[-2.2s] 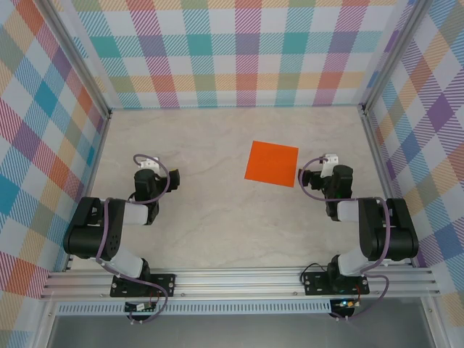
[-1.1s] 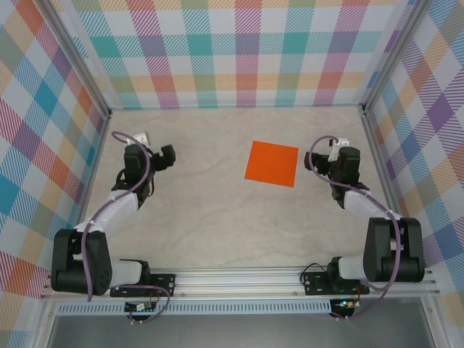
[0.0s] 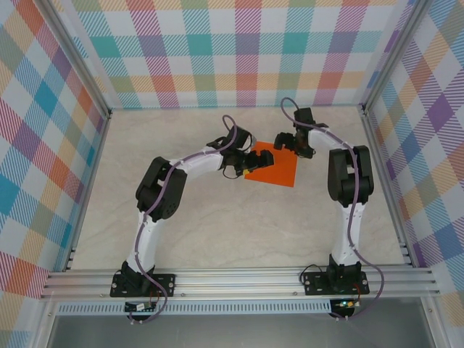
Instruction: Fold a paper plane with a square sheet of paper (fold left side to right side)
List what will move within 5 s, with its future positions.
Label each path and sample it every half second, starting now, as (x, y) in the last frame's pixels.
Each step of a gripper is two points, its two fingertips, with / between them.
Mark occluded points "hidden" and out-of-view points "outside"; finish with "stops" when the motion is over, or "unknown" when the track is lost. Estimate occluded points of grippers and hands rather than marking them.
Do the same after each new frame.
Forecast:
orange paper sheet: (272, 164) (270, 163) (268, 163) (265, 167) (270, 154) (259, 158) (252, 164) (250, 173) (244, 185) (239, 193) (243, 193)
robot's left gripper: (252, 170)/(271, 164) (252, 171)/(271, 164) (253, 171)/(271, 165) (220, 166)/(237, 156) (210, 152)/(221, 147) (226, 152)/(231, 158) (235, 157)/(235, 158) (233, 168)/(233, 168) (222, 192)/(222, 192) (221, 189)/(221, 189) (227, 189)/(233, 187)
robot's right gripper: (279, 147)/(300, 153) (275, 150)/(296, 154) (270, 160)/(282, 162) (266, 162)/(271, 164) (264, 149)/(267, 149) (256, 157)/(257, 155) (255, 158)/(256, 153) (264, 162)/(284, 154) (263, 181)/(273, 182) (256, 188)/(258, 189) (256, 190)/(258, 191)

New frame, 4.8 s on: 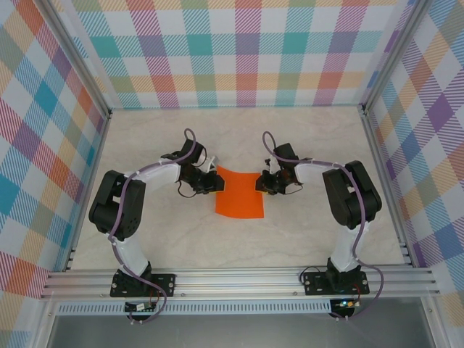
orange paper sheet: (239, 194) (249, 191) (250, 193) stops
robot's left gripper: (221, 191)/(224, 190) (239, 183)/(248, 181) (244, 187)/(252, 184) (245, 188)/(252, 186) (245, 188)/(250, 186) (241, 186)/(247, 184) (236, 193)/(245, 189) (242, 194)/(248, 192) stops
robot's right gripper: (256, 190)/(258, 191) (256, 190)/(258, 191) (257, 191)/(260, 192) (254, 181)/(261, 184) (250, 183)/(253, 185) (256, 187)/(256, 187) (261, 191)/(261, 191) (260, 191)/(262, 192) (270, 184)/(278, 186) stops

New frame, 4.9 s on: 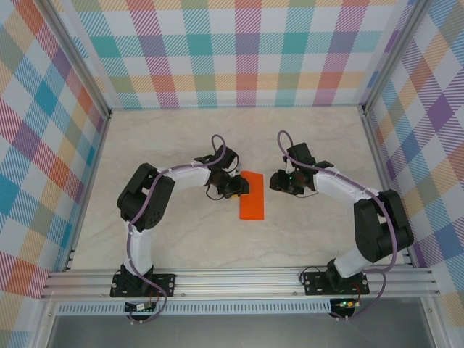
robot's left gripper: (241, 196)/(248, 194) (241, 196)/(248, 194) (241, 196)/(248, 194) (241, 196)/(248, 194) (241, 196)/(248, 194) (241, 196)/(248, 194) (241, 196)/(248, 194) (241, 196)/(248, 194) (240, 187)/(250, 185) (251, 193)/(256, 192) (243, 198)/(248, 197)
robot's right gripper: (272, 186)/(280, 188) (269, 189)/(271, 190) (266, 192)/(268, 192) (266, 192)/(267, 193) (265, 193)/(267, 193) (268, 188)/(270, 189) (261, 193)/(261, 193) stops

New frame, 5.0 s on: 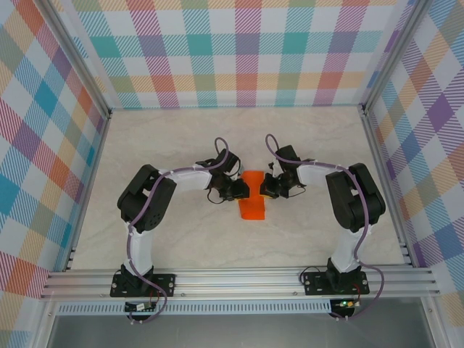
robot's left gripper: (243, 198)/(247, 197) (233, 199)/(236, 198) (251, 189)/(253, 189) (248, 189)/(251, 189) (242, 182)/(245, 181) (241, 173)/(244, 172) (235, 172)/(238, 170) (252, 186)/(255, 185) (248, 184)/(251, 183) (243, 174)/(246, 173) (232, 170)/(235, 169)

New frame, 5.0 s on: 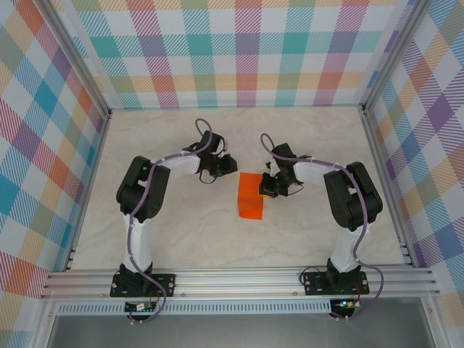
robot's left gripper: (233, 170)/(236, 169) (247, 186)/(250, 186) (245, 191)/(249, 190) (246, 191)/(249, 191) (246, 192)/(249, 191) (244, 199)/(247, 199) (247, 209)/(250, 209) (252, 219)/(255, 220) (251, 229)/(254, 230) (238, 210)/(242, 210) (243, 191)/(248, 190)
robot's right gripper: (261, 195)/(261, 195) (261, 195)/(261, 195) (260, 194)/(260, 194) (255, 175)/(255, 175) (253, 179)/(253, 179) (254, 179)/(254, 179) (254, 180)/(254, 180) (253, 181)/(253, 181) (253, 181)/(253, 181) (258, 183)/(258, 183) (264, 176)/(277, 179)

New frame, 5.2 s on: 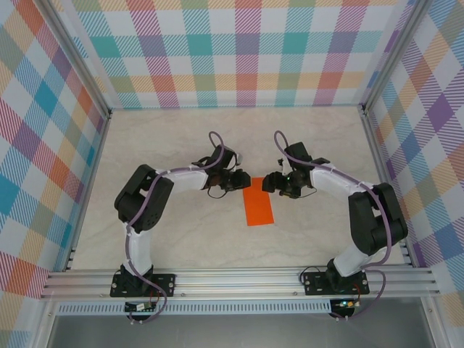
robot's left gripper: (245, 185)/(249, 184) (244, 183)/(248, 182) (245, 182)/(248, 182) (245, 183)/(249, 182) (248, 195)/(252, 194) (245, 197)/(249, 197) (245, 197)/(249, 197) (245, 197)/(249, 197) (245, 197)/(249, 197) (245, 197)/(249, 197) (242, 191)/(250, 190)
robot's right gripper: (264, 190)/(279, 193) (264, 190)/(277, 196) (263, 196)/(274, 203) (265, 197)/(277, 203) (265, 198)/(277, 204) (263, 200)/(274, 205) (262, 207)/(274, 213) (262, 209)/(273, 215) (259, 214)/(272, 218) (257, 209)/(270, 215) (256, 199)/(267, 205)

